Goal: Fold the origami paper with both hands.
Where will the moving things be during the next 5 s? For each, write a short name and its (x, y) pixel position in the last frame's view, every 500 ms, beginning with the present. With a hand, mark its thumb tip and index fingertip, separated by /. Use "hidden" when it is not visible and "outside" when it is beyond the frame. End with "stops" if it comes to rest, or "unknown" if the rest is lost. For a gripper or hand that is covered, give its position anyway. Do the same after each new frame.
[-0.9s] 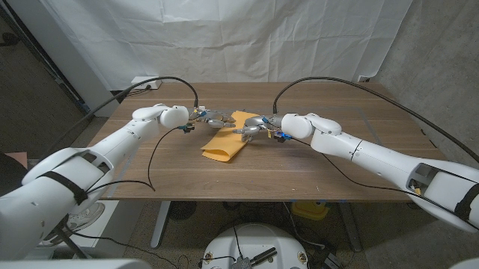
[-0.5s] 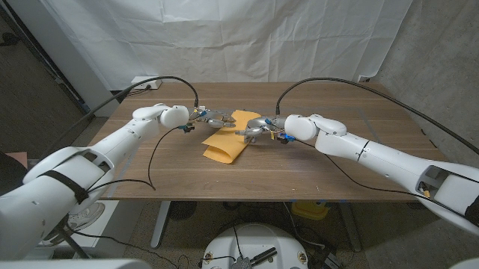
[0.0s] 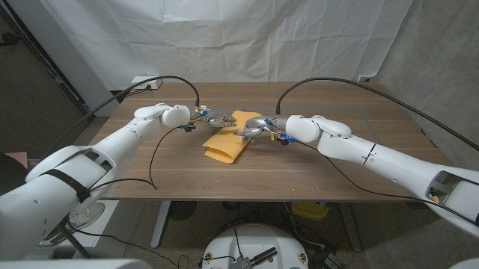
right robot hand: (233, 133)/(243, 134) (234, 135)/(242, 135) (234, 144)/(240, 142) (233, 148)/(239, 145) (233, 145)/(239, 142) (231, 145)/(236, 142) (228, 148)/(234, 145) (229, 152)/(235, 148) (232, 150)/(238, 147) (236, 146)/(242, 143) (239, 137)/(244, 136)

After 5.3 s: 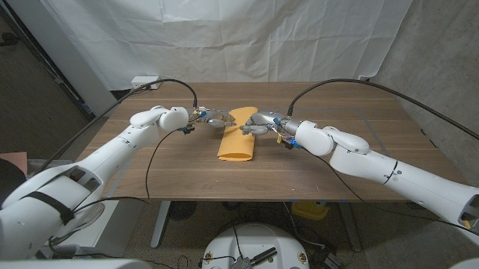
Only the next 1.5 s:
orange origami paper: (238, 134) (239, 133) (244, 132) (257, 134)
left robot hand: (236, 124)/(235, 120) (235, 112)/(233, 107) (213, 101)/(226, 91) (199, 90)/(215, 77)
right robot hand: (240, 128)/(245, 128) (246, 114)/(249, 115) (260, 111)/(255, 103) (266, 102)/(264, 92)

